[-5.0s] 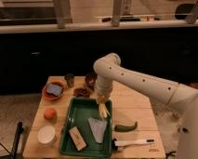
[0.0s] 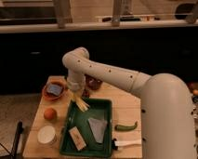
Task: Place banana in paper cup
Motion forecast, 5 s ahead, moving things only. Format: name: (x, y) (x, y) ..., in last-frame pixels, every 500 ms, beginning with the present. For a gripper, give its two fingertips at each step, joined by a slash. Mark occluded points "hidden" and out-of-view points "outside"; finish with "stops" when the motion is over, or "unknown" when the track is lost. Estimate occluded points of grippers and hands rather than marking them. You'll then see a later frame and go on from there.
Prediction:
peeled yellow banana: (81, 104) (79, 105) (77, 106) (74, 108) (72, 109) (70, 110) (68, 112) (66, 113) (63, 114) (61, 116) (59, 117)
robot's right gripper: (77, 102)/(75, 103) (72, 103)/(71, 104) (67, 106)/(65, 107) (64, 108)/(63, 109) (62, 110)/(61, 111) (61, 110)/(60, 111) (60, 111)/(58, 113) (58, 113)/(57, 114) (57, 114)/(55, 115) (56, 115)/(54, 116) (54, 116)/(53, 117)

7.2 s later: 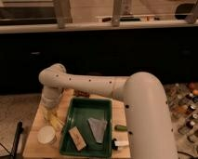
peeled yellow banana: (55, 122) (53, 122) (51, 125) (48, 127) (46, 129) (45, 130) stops
robot's right gripper: (50, 120)/(48, 121) (48, 122)/(46, 123) (45, 124)/(44, 126) (44, 126)/(42, 127) (41, 128)/(40, 130) (40, 130)/(38, 132) (45, 128)/(33, 139) (50, 124)/(28, 142) (50, 124)/(28, 142) (50, 123)/(28, 141) (50, 122)/(28, 141)

